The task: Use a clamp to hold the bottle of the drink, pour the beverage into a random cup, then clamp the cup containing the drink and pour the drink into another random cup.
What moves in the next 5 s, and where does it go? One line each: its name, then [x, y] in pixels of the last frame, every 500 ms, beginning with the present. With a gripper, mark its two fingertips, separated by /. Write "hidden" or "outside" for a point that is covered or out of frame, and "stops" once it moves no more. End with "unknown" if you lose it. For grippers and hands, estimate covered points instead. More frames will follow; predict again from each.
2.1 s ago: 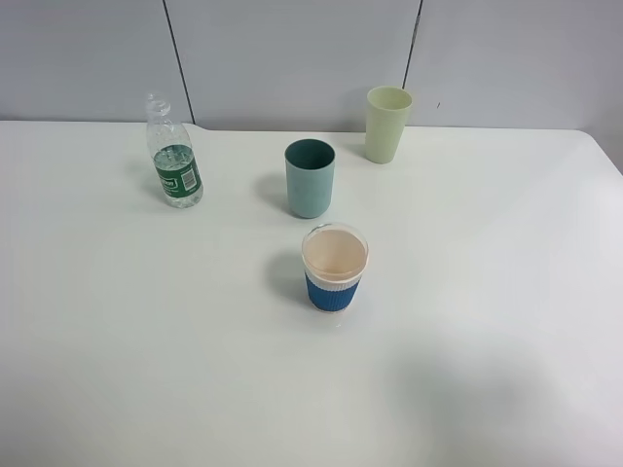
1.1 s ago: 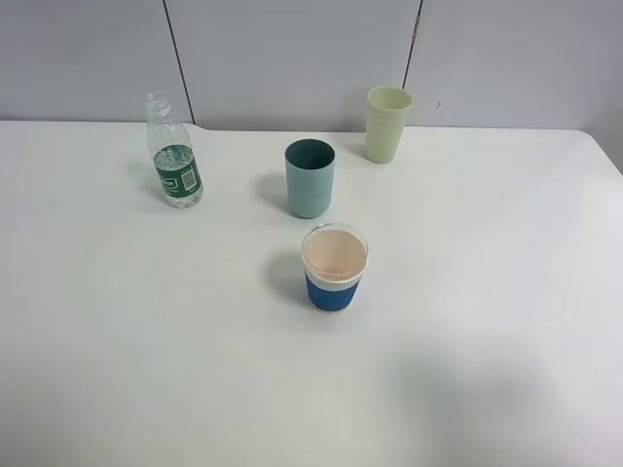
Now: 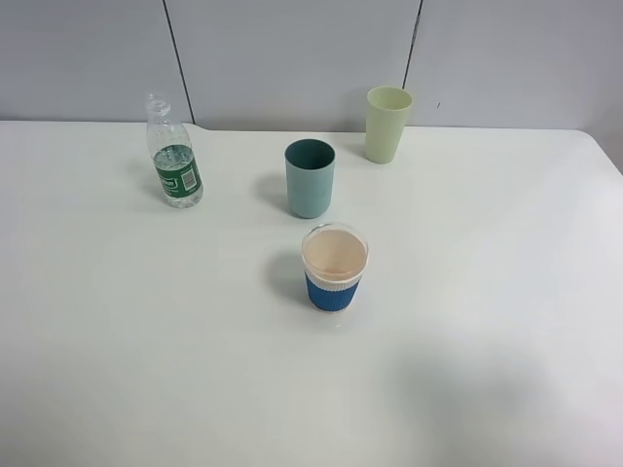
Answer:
black robot gripper: outside outside outside outside outside outside outside outside outside [25, 227]/[23, 221] [40, 230]/[39, 225]

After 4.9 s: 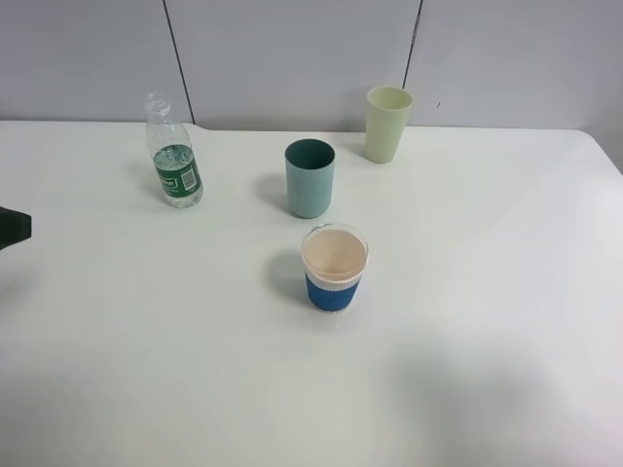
black robot gripper: [31, 229]/[30, 223] [69, 236]/[68, 231] [106, 222]/[104, 217] [113, 217]/[102, 208] [131, 222]/[84, 196] [164, 212]/[101, 181] [179, 202]/[116, 171] [188, 186]/[129, 157] [196, 180]/[136, 152] [203, 173]/[144, 147] [205, 161]/[149, 138]

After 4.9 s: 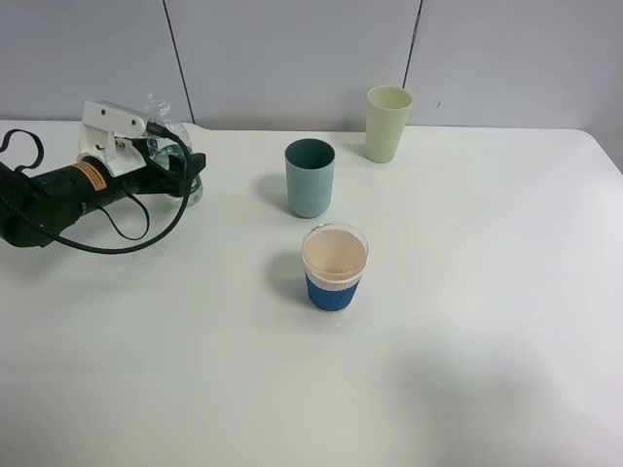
clear plastic bottle with green label: [173, 156] [173, 154] [173, 148] [173, 126] [170, 108] [200, 114] [209, 114] [211, 100] [207, 105] [224, 117] [237, 122]
black robot gripper: [205, 161]/[148, 136] [200, 164]/[157, 146] [195, 160]/[161, 148] [198, 139]/[161, 131] [194, 126]/[156, 117] [221, 133]/[187, 113] [228, 133]/[194, 110] [228, 124]/[200, 96] [220, 129]/[200, 97] [230, 138]/[218, 102] [235, 142]/[229, 102]

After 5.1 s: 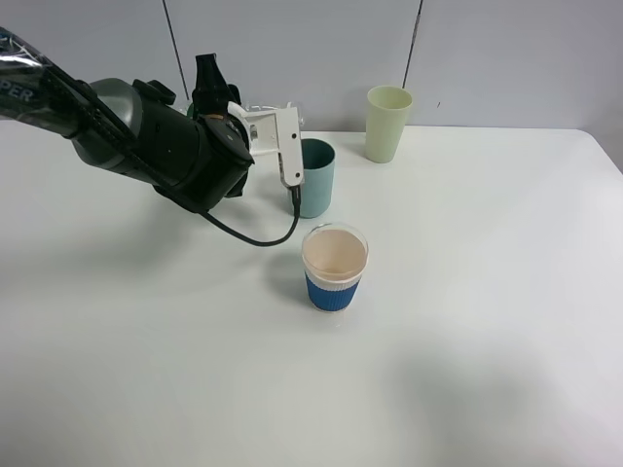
clear plastic bottle with green label: [238, 123] [237, 115] [236, 107] [233, 102] [233, 101] [231, 99] [231, 99] [231, 97] [230, 93] [227, 90] [224, 87]
black robot gripper: [236, 143]/[231, 102] [234, 136]/[233, 95] [231, 127]/[233, 87] [228, 123]/[232, 82] [227, 122]/[234, 82] [225, 120]/[233, 80] [225, 119]/[233, 80] [224, 118]/[234, 78] [222, 114]/[234, 74] [218, 110]/[232, 71] [215, 107]/[230, 68]

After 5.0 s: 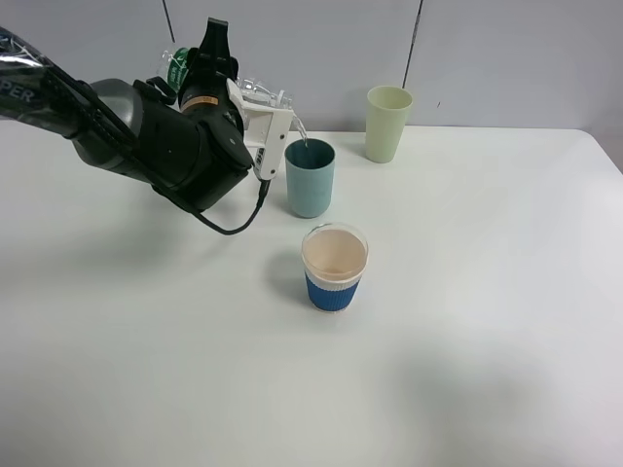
clear plastic bottle with green label: [224, 87] [223, 86] [226, 83] [230, 79] [238, 71] [245, 67] [244, 70] [234, 42] [187, 34] [155, 64] [150, 95]
black robot gripper: [215, 107]/[230, 68] [214, 107]/[231, 68] [216, 102]/[236, 66] [218, 98]/[242, 64] [224, 90]/[252, 58] [230, 86]/[260, 56] [230, 89]/[259, 58] [229, 69]/[221, 21] [208, 58]/[169, 33] [186, 85]/[143, 71] [181, 119]/[139, 103]

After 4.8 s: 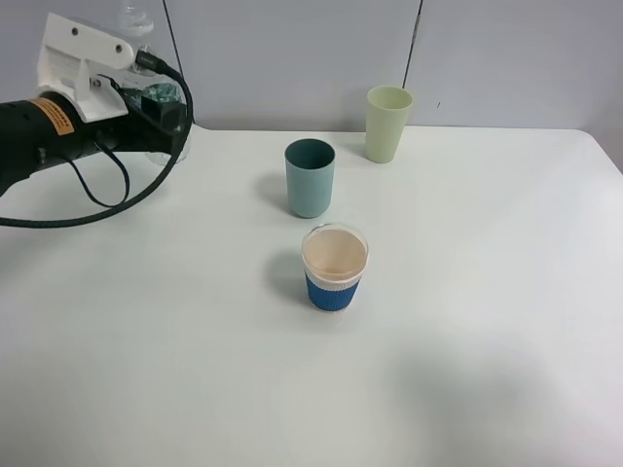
clear plastic bottle with green label: [152, 88] [148, 106] [158, 132] [171, 154] [176, 170] [176, 173] stops
black robot gripper: [183, 113]/[140, 97] [178, 129]/[137, 112] [184, 155]/[146, 137] [195, 175]/[160, 157] [201, 187]/[166, 170] [205, 191]/[162, 171] [215, 195]/[149, 163] [183, 194]/[109, 162] [109, 137]/[37, 114] [15, 58]/[1, 42] outside

